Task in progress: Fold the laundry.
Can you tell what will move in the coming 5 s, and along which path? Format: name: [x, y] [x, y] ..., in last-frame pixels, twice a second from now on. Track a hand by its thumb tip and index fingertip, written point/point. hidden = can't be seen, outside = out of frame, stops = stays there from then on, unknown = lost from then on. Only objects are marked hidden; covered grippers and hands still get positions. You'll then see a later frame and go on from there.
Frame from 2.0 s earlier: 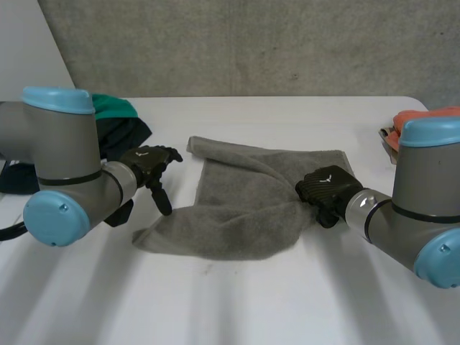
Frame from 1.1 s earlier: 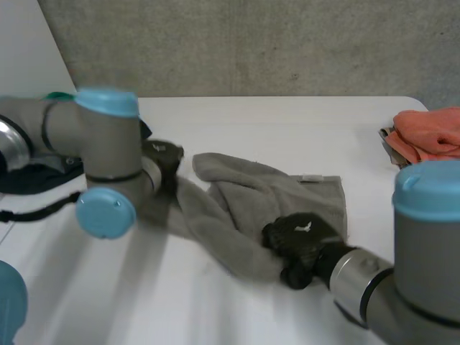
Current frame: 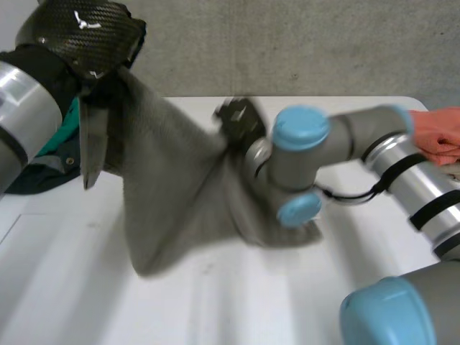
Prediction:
gray towel: [190, 176] [237, 135] [243, 183] [244, 183] [255, 181] [265, 183] [262, 184] [270, 158] [273, 122] [290, 138] [300, 184]
left robot hand: [109, 93]/[124, 77] [142, 137]/[151, 124] [140, 206]/[158, 162] [137, 234]/[152, 190] [155, 213]/[160, 187] [126, 202]/[133, 189] [121, 144]/[132, 129] [153, 186]/[168, 132] [225, 212]/[229, 177] [205, 160]/[210, 150] [174, 174]/[182, 140]
right robot hand: [234, 151]/[221, 137] [327, 152]/[317, 138] [339, 203]/[315, 149] [344, 195]/[313, 165] [370, 165]/[354, 148] [407, 196]/[387, 178] [404, 150]/[383, 137] [374, 101]/[363, 80] outside [370, 7]/[356, 1] [370, 99]/[355, 83]

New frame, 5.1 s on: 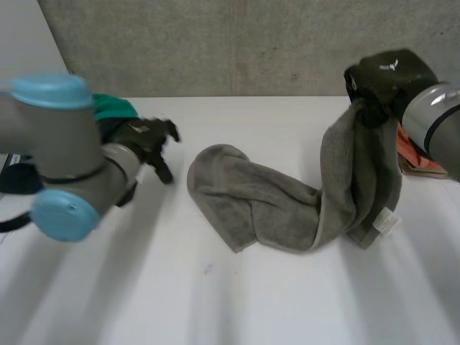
gray towel: [302, 194] [286, 198] [269, 203] [253, 207] [258, 202] [262, 193] [255, 187] [253, 158] [244, 96] [243, 177] [245, 185]
left robot hand: [168, 180]/[178, 140] [173, 185]/[185, 146] [177, 190]/[192, 152] [182, 194]/[200, 158] [174, 202]/[183, 167] [147, 196]/[153, 180] [106, 157]/[116, 143] [119, 118]/[129, 106] [116, 104]/[125, 92] [122, 201]/[132, 187] [105, 223]/[121, 207]
right robot hand: [369, 122]/[355, 103] [360, 148]/[345, 124] [351, 173]/[335, 144] [342, 199]/[326, 165] [363, 180]/[352, 157] [393, 164]/[382, 146] [404, 166]/[385, 145] [383, 133]/[370, 114] [381, 112]/[369, 92] [372, 208]/[356, 186] [382, 222]/[362, 201]

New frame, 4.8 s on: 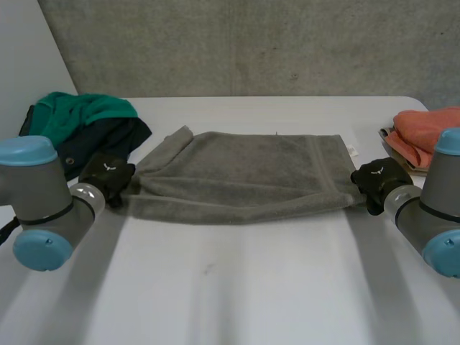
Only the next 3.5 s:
gray towel: [243, 178] [248, 196] [259, 142] [243, 73] [252, 166] [257, 170] [254, 199] [252, 197]
left robot hand: [116, 206]/[126, 191] [88, 250]/[113, 230] [90, 80]/[101, 68] [79, 64]/[88, 55] [109, 171]/[117, 158] [104, 169]/[112, 157] [85, 233]/[107, 215] [106, 186]/[121, 169]
right robot hand: [374, 211]/[358, 188] [395, 240]/[367, 219] [420, 117]/[404, 98] [403, 94]/[394, 74] [364, 204]/[352, 187] [363, 223]/[350, 202] [400, 264]/[377, 247] [393, 200]/[375, 181]

